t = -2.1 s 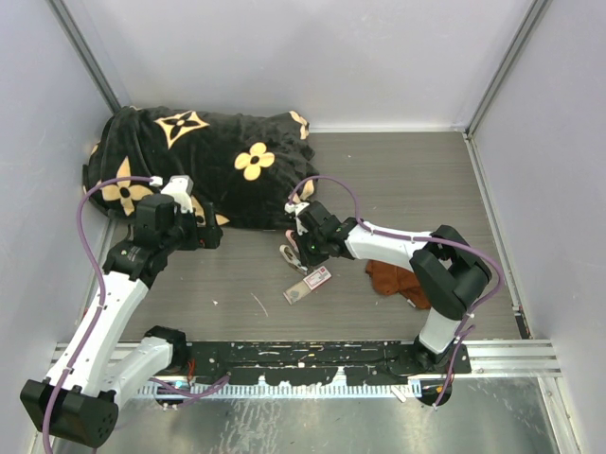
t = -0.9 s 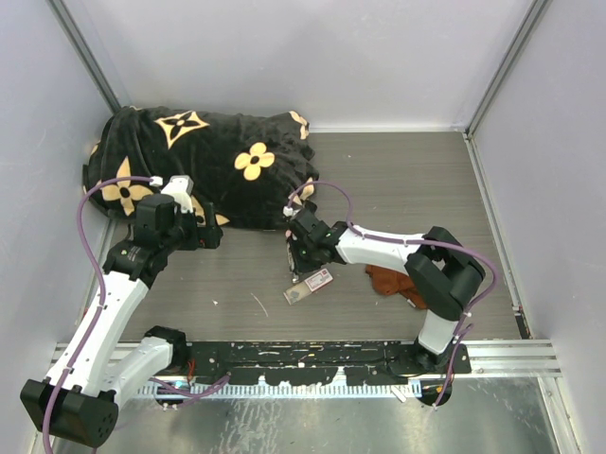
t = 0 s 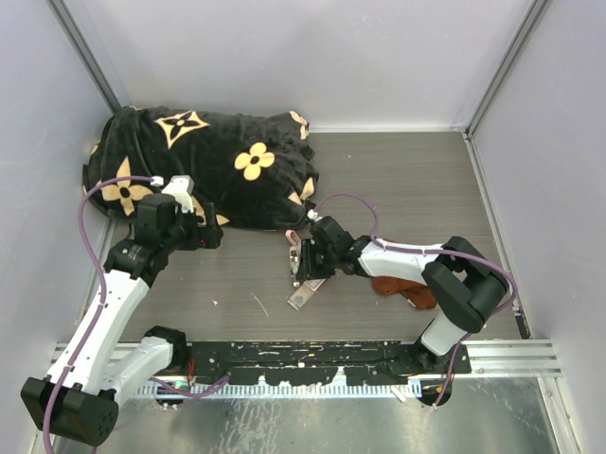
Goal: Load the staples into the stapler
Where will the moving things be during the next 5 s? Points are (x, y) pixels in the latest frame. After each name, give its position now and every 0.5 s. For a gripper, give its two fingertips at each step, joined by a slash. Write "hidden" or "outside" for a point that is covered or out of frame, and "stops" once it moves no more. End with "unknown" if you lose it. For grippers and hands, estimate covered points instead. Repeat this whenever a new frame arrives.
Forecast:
robot's right gripper: (297, 278)/(304, 278) (296, 277)/(301, 277) (296, 279)/(301, 279) (296, 278)/(300, 278) (298, 273)/(301, 273) (295, 276)/(299, 276) (293, 277)/(297, 277) (293, 278)/(294, 278) (287, 275)/(288, 275) (289, 273)/(290, 273) (304, 281)/(304, 280)

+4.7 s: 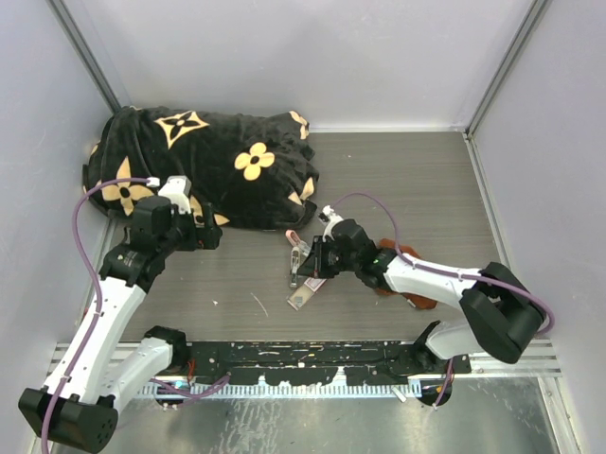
small silver staple strip: hidden hidden (289, 251) (289, 250) (289, 250) (288, 248) (286, 246) (276, 249) (262, 252) stops
robot's left gripper: (187, 230)/(221, 230) (220, 238)/(242, 236) (273, 251)/(283, 256) (286, 251)/(292, 256) (289, 249)/(293, 253) (290, 249)/(292, 251) (288, 250)/(289, 251) (277, 253)/(279, 254) (260, 255)/(264, 257) stops
robot's right gripper: (299, 272)/(300, 272) (298, 272)/(298, 272) (289, 245)/(290, 245) (289, 244)/(289, 243) (288, 246)/(288, 246) (288, 246)/(288, 245) (288, 247)/(288, 245) (295, 243)/(303, 237) (295, 251)/(312, 238) (294, 250)/(303, 243) (290, 256)/(297, 250)

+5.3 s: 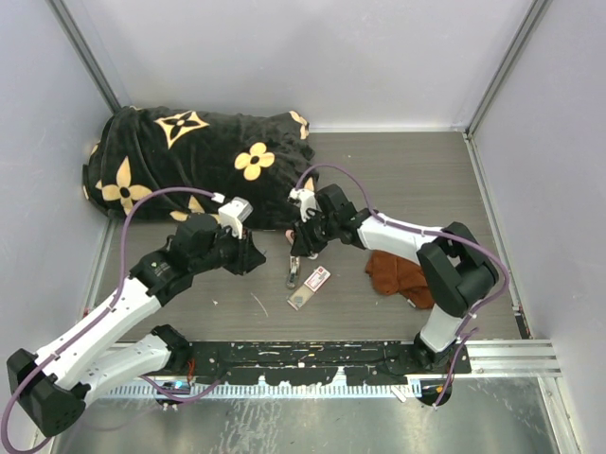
robot's left gripper: (262, 256)/(265, 258) (279, 276)/(282, 278) (289, 276)/(292, 279) (289, 280)/(291, 283) (288, 283)/(290, 286) (287, 283)/(289, 285) (286, 283)/(289, 285) (287, 283)/(290, 285) (289, 284)/(292, 287) (290, 283)/(292, 286) (295, 272)/(298, 275)
robot's right gripper: (292, 254)/(297, 250) (308, 253)/(314, 251) (306, 256)/(313, 254) stops

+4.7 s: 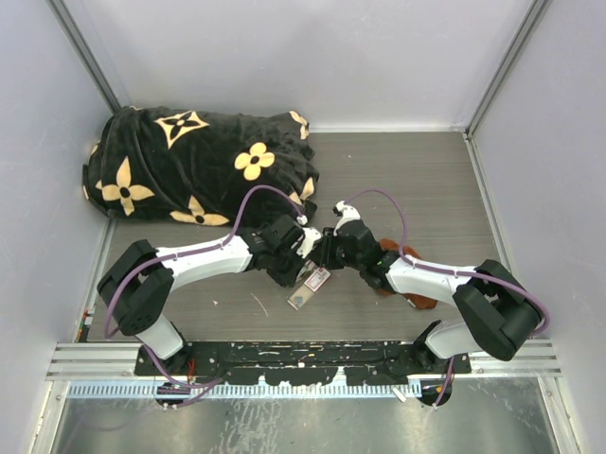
robot's right gripper: (309, 257)/(315, 256) (307, 259)/(313, 259) (303, 264)/(309, 263) (302, 266)/(308, 265) (303, 265)/(308, 265) (306, 265)/(312, 265) (308, 266)/(314, 266) (310, 266)/(316, 266) (309, 266)/(318, 266) (314, 256)/(332, 256) (353, 241)/(379, 249)

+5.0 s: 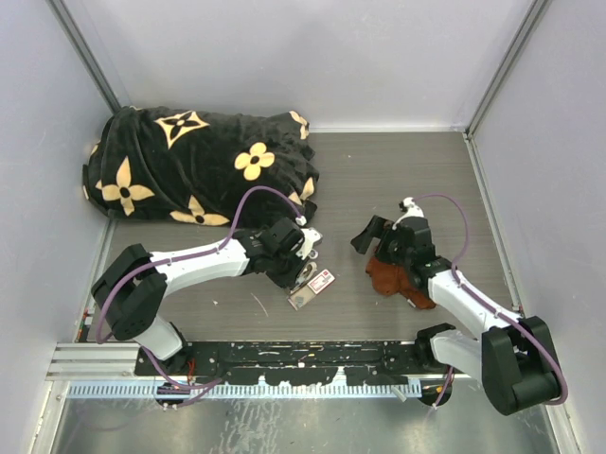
robot's left gripper: (291, 282)/(294, 285) (291, 285)/(294, 288) (290, 287)/(293, 290) (290, 287)/(293, 291) (290, 287)/(293, 291) (290, 287)/(293, 291) (290, 288)/(294, 291) (290, 288)/(294, 292) (290, 288)/(297, 295) (287, 288)/(298, 298) (286, 274)/(302, 288)

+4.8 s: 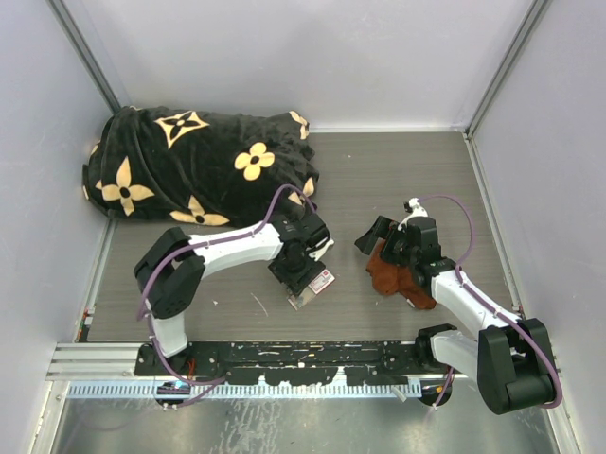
robot's left gripper: (284, 282)/(299, 296) (279, 268)/(295, 278) (264, 262)/(281, 263) (265, 284)/(277, 282) (279, 289)/(285, 287) (281, 293)/(284, 293) (285, 292)/(288, 291) (286, 292)/(288, 292) (286, 292)/(288, 292) (284, 291)/(286, 290) (284, 279)/(295, 283)
robot's right gripper: (357, 242)/(382, 251) (350, 247)/(373, 253) (306, 268)/(323, 263) (291, 272)/(302, 269) (288, 276)/(298, 273) (291, 281)/(298, 279) (292, 284)/(297, 282) (292, 285)/(296, 283) (289, 284)/(293, 283) (286, 283)/(290, 282) (299, 278)/(312, 275)

